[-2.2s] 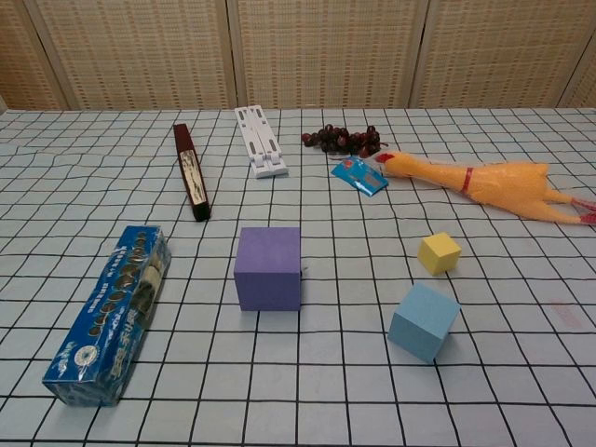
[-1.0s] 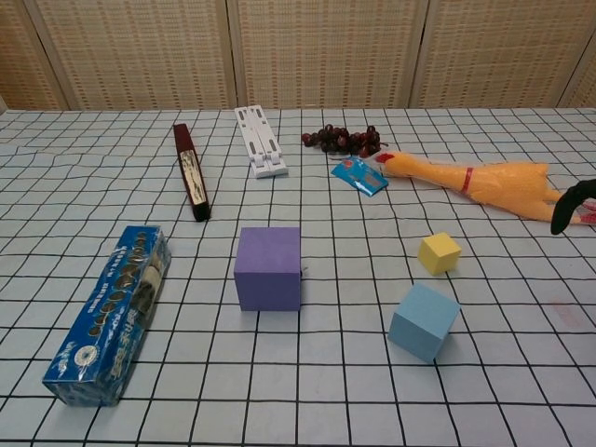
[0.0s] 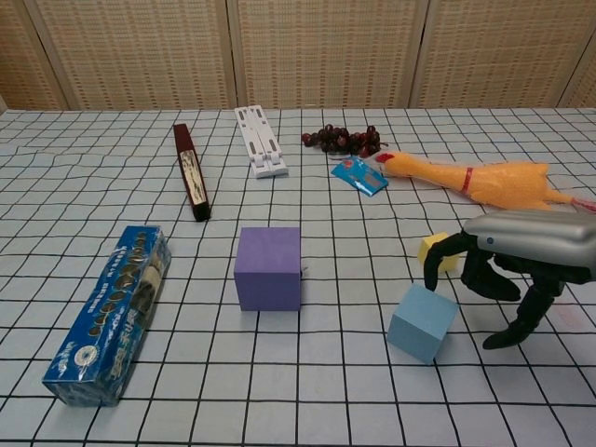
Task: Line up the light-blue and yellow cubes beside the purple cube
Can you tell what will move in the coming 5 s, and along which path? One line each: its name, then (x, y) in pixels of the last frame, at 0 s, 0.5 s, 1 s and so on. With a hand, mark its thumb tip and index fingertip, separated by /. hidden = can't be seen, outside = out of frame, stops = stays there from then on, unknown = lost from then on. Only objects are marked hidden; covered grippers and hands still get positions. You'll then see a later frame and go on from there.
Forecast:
light-blue cube: (423, 323) (423, 323) (426, 327) (413, 312) (397, 293) (364, 282) (345, 272) (337, 270) (330, 269) (325, 267) (322, 274)
robot hand: (484, 345)/(430, 290) (469, 341)/(401, 269) (459, 343)/(410, 291) (439, 327)/(406, 282) (417, 306)/(396, 263) (380, 296)/(367, 252) (358, 286)/(349, 242) (348, 283)/(342, 241) (340, 281)/(336, 239) (333, 280)/(331, 239) (331, 287)/(331, 246)

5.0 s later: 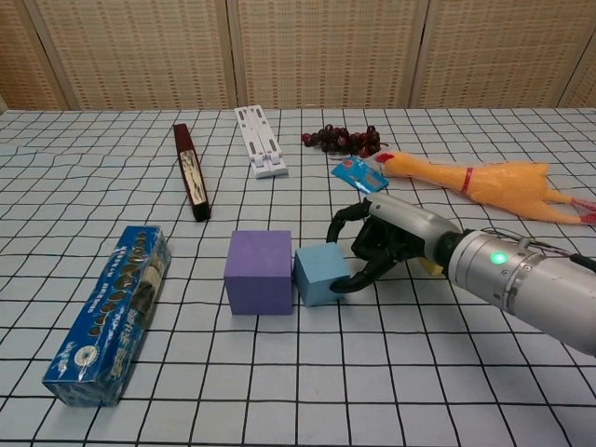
robot hand: (331, 287)/(331, 246) (345, 292)/(323, 236) (360, 263)/(340, 238) (365, 246)/(355, 269) (359, 257)/(350, 282) (354, 262)/(344, 286) (350, 264)/(339, 288) (371, 263)/(358, 265) (408, 261)/(390, 226) (428, 269)/(407, 229) (431, 269)/(414, 234)

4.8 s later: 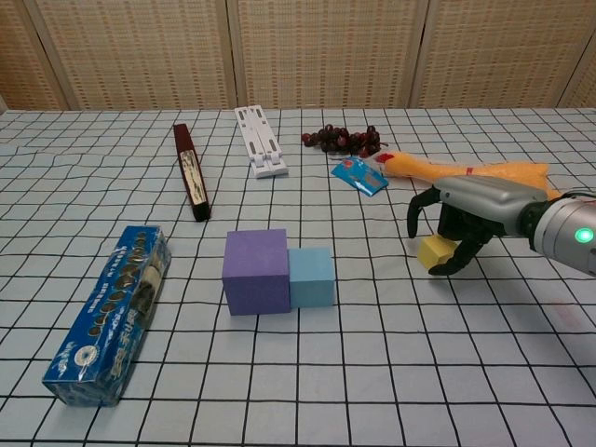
yellow cube: (438, 253) (440, 251) (440, 251) (443, 252) (421, 257) (389, 266) (374, 270) (368, 274) (365, 278) stops
robot hand: (429, 272)/(412, 237) (434, 265)/(418, 231) (439, 268)/(419, 230) (442, 268)/(432, 235) (419, 272)/(415, 239) (388, 281)/(384, 248) (372, 285)/(369, 251) (364, 289)/(363, 255) (366, 292)/(358, 254) (376, 290)/(353, 241) (396, 266)/(386, 259)

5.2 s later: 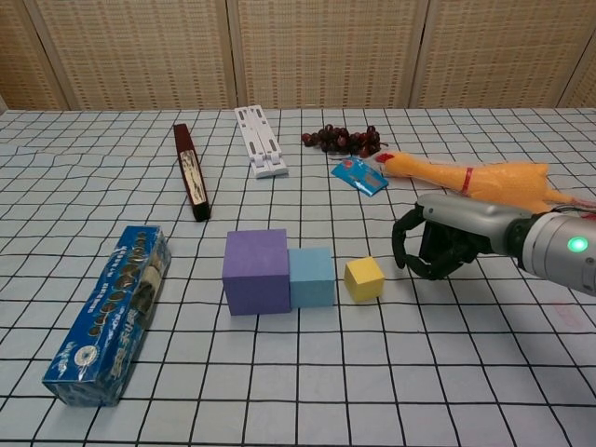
yellow cube: (364, 278) (364, 278) (364, 278) (363, 278) (359, 280) (353, 281) (347, 282) (344, 281) stops
robot hand: (404, 256)/(400, 267) (399, 262)/(395, 274) (394, 267)/(390, 279) (390, 268)/(384, 278) (386, 270)/(378, 279) (379, 270)/(370, 279) (372, 268)/(363, 279) (371, 266)/(362, 276) (376, 260)/(365, 270) (373, 266)/(362, 277) (372, 270)/(361, 280)

